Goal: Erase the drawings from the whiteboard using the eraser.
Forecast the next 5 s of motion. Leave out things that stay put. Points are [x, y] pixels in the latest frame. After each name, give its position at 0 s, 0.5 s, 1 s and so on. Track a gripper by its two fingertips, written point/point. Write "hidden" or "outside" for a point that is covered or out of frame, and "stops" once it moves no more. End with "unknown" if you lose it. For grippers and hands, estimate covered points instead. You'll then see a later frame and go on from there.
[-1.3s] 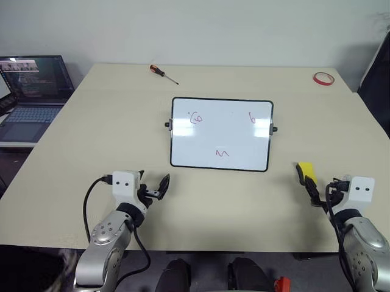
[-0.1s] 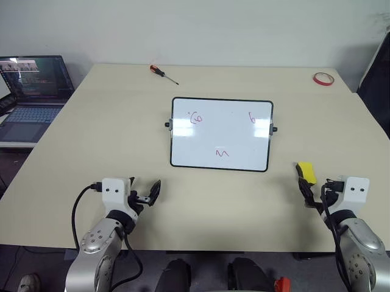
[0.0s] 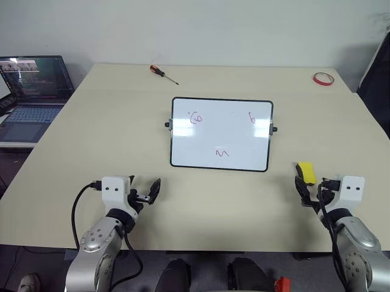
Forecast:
yellow and black eraser: [307, 173] [307, 173] [307, 173] [307, 173] [307, 173] [307, 173] [305, 172] [303, 170] [305, 155] [298, 126] [271, 108]
left gripper: [134, 175]/[160, 178] [159, 169]/[180, 180] [184, 163]/[200, 183] [204, 159]/[216, 187] [205, 162]/[215, 189] [204, 161]/[215, 189] [204, 160]/[214, 188] [205, 158]/[215, 186] [198, 142]/[213, 167] [196, 133]/[215, 155] [205, 137]/[224, 158]
right gripper: [296, 176]/[323, 178] [291, 170]/[319, 172] [287, 165]/[314, 165] [284, 161]/[312, 161] [289, 161]/[316, 159] [289, 162]/[316, 159] [290, 162]/[311, 161] [291, 161]/[308, 161] [295, 147]/[312, 148] [286, 119]/[305, 121] [260, 104]/[277, 104]

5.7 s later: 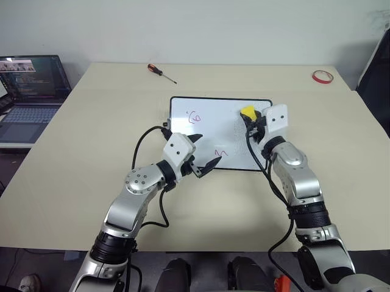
yellow and black eraser: [251, 116] [258, 123] [265, 139] [248, 146] [234, 149] [231, 152] [227, 155] [240, 152] [233, 156] [221, 148] [214, 136]
left gripper: [203, 135]/[222, 156] [202, 138]/[221, 158] [203, 139]/[222, 160] [189, 164]/[209, 182] [190, 167]/[210, 185] [191, 163]/[211, 181] [193, 159]/[213, 178] [193, 160]/[212, 178] [191, 160]/[211, 179] [186, 157]/[206, 174] [173, 148]/[195, 163]
right gripper: [240, 113]/[256, 111] [248, 122]/[263, 118] [254, 136]/[269, 133] [237, 146]/[250, 139] [226, 151]/[235, 142] [223, 154]/[232, 145] [220, 158]/[228, 148] [234, 154]/[241, 145] [227, 158]/[234, 149] [214, 150]/[222, 141] [206, 138]/[216, 129]

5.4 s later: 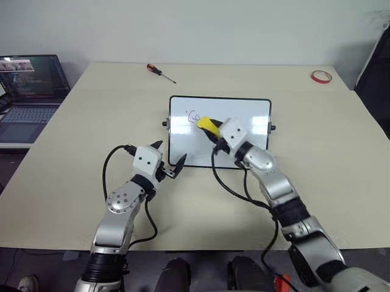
yellow and black eraser: [209, 127] [198, 111] [189, 134] [198, 109] [189, 116] [194, 110] [219, 117] [288, 142] [306, 168] [308, 172] [310, 172]
left gripper: [163, 141]/[186, 153] [164, 141]/[188, 154] [165, 139]/[189, 152] [170, 138]/[193, 152] [171, 137]/[195, 152] [173, 138]/[196, 152] [185, 131]/[208, 147] [234, 139]/[245, 165] [259, 155]/[261, 184] [258, 158]/[260, 187] [256, 156]/[258, 185]
right gripper: [200, 128]/[210, 119] [191, 114]/[200, 105] [183, 138]/[190, 128] [192, 113]/[200, 103] [184, 120]/[191, 110] [188, 114]/[196, 104] [211, 120]/[222, 111] [277, 139]/[293, 136] [295, 163]/[311, 160] [299, 166]/[314, 164] [300, 165]/[322, 162]

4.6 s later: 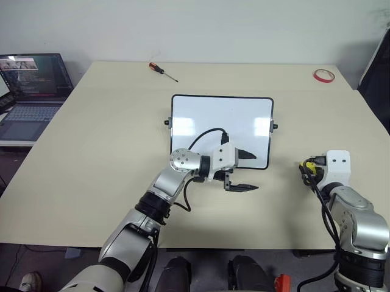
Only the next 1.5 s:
left gripper: [257, 158]/[259, 187] [255, 156]/[258, 185] [203, 136]/[222, 156] [136, 172]/[165, 177]
right gripper: [299, 166]/[314, 164] [300, 164]/[324, 161] [308, 152]/[338, 153] [311, 181]/[347, 183]

